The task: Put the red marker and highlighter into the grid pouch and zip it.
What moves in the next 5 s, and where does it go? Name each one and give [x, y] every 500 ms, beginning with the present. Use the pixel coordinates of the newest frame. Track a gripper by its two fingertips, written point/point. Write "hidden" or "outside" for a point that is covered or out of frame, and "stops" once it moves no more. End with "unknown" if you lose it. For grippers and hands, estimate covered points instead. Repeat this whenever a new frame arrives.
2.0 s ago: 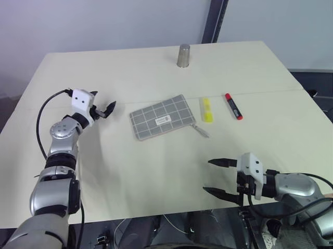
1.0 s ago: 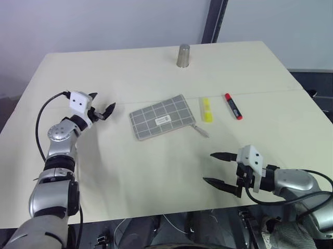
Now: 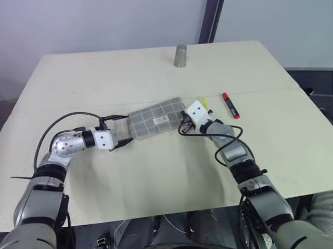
gray grid pouch: [160, 118] [160, 118] [159, 116] [159, 115] [159, 114] [160, 114] [154, 101] [158, 108] [161, 114] [161, 113] [159, 111]
left gripper: [129, 116]/[133, 139] [143, 119]/[140, 135] [142, 122]/[140, 132] [142, 123]/[139, 130] [142, 123]/[139, 130] [143, 122]/[140, 129] [143, 123]/[140, 129] [143, 123]/[141, 129] [144, 122]/[141, 129] [144, 121]/[141, 128] [142, 119]/[139, 126]
right gripper: [183, 111]/[179, 117] [181, 114]/[177, 118] [190, 114]/[180, 123] [198, 113]/[182, 126] [191, 126]/[188, 128] [165, 128]/[162, 130] [144, 127]/[140, 129] [145, 128]/[142, 131] [143, 130]/[139, 133] [159, 123]/[151, 144] [197, 114]/[179, 129]

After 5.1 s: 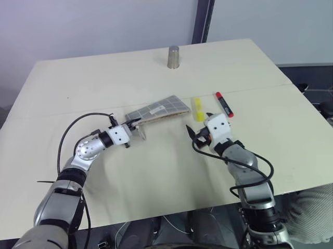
gray grid pouch: [158, 110] [159, 110] [160, 110] [163, 111] [165, 110] [168, 111] [173, 115] [175, 122] [175, 116] [175, 112] [175, 113]
yellow highlighter: [199, 109] [197, 107] [194, 104] [188, 110] [191, 123] [193, 123] [186, 123] [174, 126] hidden hidden hidden
left gripper: [141, 118]/[139, 125] [142, 118]/[140, 125] [143, 118]/[141, 125] [147, 118]/[144, 124] [149, 118]/[146, 124] [151, 117]/[148, 124] [155, 120]/[152, 125] [157, 124]/[154, 130] [153, 119]/[151, 124] [150, 112]/[148, 118] [152, 112]/[149, 118]
right gripper: [206, 113]/[186, 125] [204, 109]/[191, 116] [202, 109]/[196, 114] [202, 116]/[196, 123] [205, 126]/[200, 134] [206, 125]/[201, 133] [200, 124]/[195, 132] [186, 124]/[184, 133] [190, 119]/[181, 134] [211, 116]/[193, 134] [241, 114]/[220, 122]

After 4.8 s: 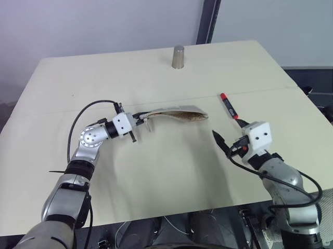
gray grid pouch: [175, 113] [176, 114] [175, 114] [174, 115] [174, 116] [178, 118] [182, 120] [185, 120] [189, 121] [189, 120] [183, 116]
red and black marker: [229, 106] [229, 106] [219, 114] [208, 123] [202, 131] [191, 126] [181, 124] hidden hidden hidden hidden
left gripper: [151, 112]/[149, 118] [152, 112]/[150, 118] [152, 113]/[150, 119] [152, 114]/[149, 120] [153, 115]/[150, 121] [158, 118]/[155, 124] [163, 122]/[159, 128] [166, 123]/[163, 129] [170, 123]/[166, 130] [171, 122]/[167, 130] [165, 117]/[161, 124]
right gripper: [235, 119]/[212, 130] [250, 106]/[231, 111] [236, 115]/[223, 121] [223, 125]/[215, 131] [214, 133]/[211, 140] [197, 125]/[196, 131] [181, 121]/[180, 127] [178, 125]/[174, 131] [174, 129]/[167, 136] [172, 132]/[167, 136] [186, 131]/[181, 135]

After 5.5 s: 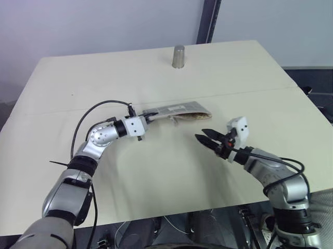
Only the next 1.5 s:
gray grid pouch: [177, 112] [179, 113] [184, 116] [191, 119]
left gripper: [158, 113]/[155, 119] [159, 114]/[157, 121] [161, 115]/[159, 123] [158, 112]/[161, 127]
right gripper: [201, 130]/[195, 134] [205, 127]/[196, 134] [218, 128]/[212, 132] [234, 130]/[228, 133]

